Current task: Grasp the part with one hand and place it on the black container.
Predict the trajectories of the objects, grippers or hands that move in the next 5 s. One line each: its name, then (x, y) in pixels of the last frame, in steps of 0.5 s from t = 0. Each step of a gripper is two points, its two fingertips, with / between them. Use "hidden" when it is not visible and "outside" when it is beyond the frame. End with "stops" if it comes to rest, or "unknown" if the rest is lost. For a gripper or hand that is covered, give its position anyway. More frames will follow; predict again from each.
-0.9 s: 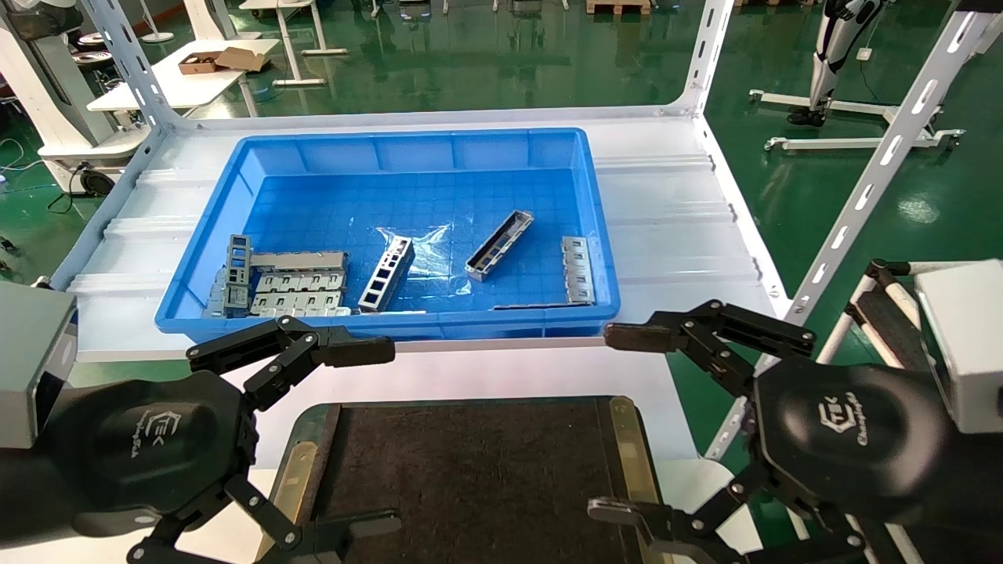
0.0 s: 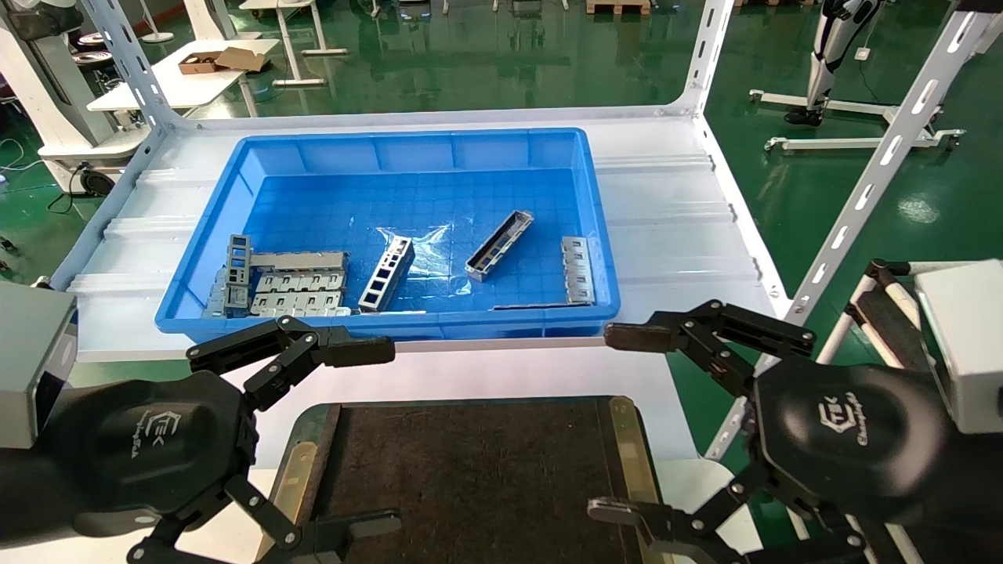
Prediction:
robot's left gripper: (384, 496)/(380, 363) (384, 496)/(380, 363) (384, 495)/(380, 362) (402, 472)/(391, 352) (456, 377)/(430, 292) (511, 276)/(473, 220) (532, 240)/(491, 200) (517, 245)/(474, 211) (509, 254)/(468, 223) (505, 260)/(473, 236) (506, 253)/(491, 242)
robot's right gripper: (654, 491)/(657, 358) (654, 491)/(657, 358) (654, 491)/(657, 358) (654, 491)/(657, 358) (654, 491)/(657, 358) (654, 491)/(657, 358) (654, 491)/(657, 358) (654, 491)/(657, 358) (652, 488)/(655, 360) (641, 470)/(645, 371) (630, 439)/(632, 395)

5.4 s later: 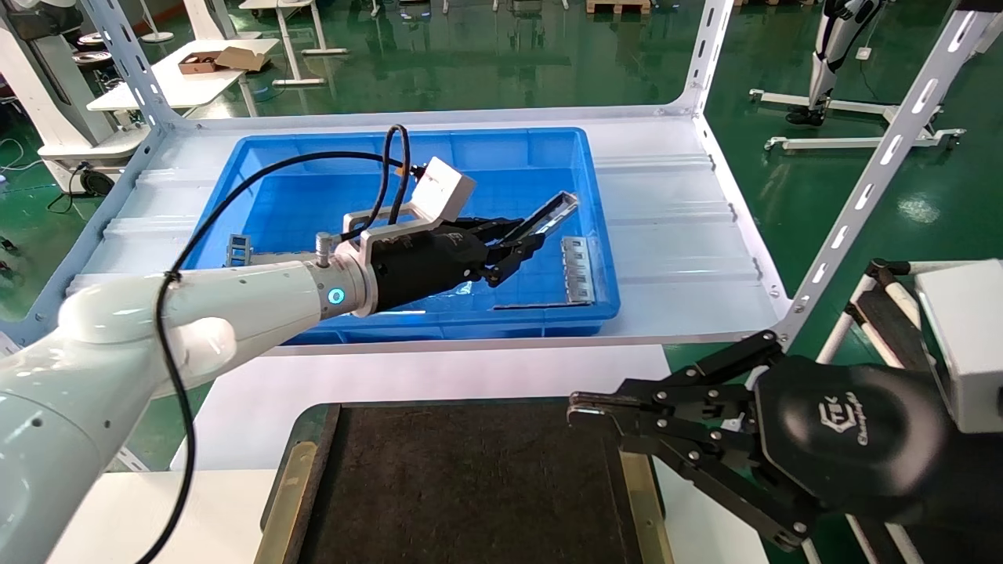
silver metal channel part: (534, 226) (556, 258) (550, 387) (532, 479) (507, 465) (492, 445) (489, 438) (485, 441) (488, 451) stops
robot's left gripper: (528, 242)/(517, 232) (541, 269)/(533, 255) (534, 381)/(528, 362) (517, 491)/(509, 474) (502, 479)/(491, 471) (490, 453)/(478, 451) (490, 442)/(479, 443) (486, 445)/(474, 447) (485, 452)/(473, 454) (496, 447)/(476, 450) (518, 451)/(480, 442)
robot's right gripper: (628, 423)/(629, 409) (628, 419)/(629, 413) (628, 419)/(629, 413) (628, 419)/(629, 413) (628, 419)/(629, 413) (628, 419)/(629, 413) (628, 419)/(629, 413) (628, 419)/(629, 413) (628, 420)/(629, 411) (629, 436)/(632, 397) (639, 467)/(643, 373)

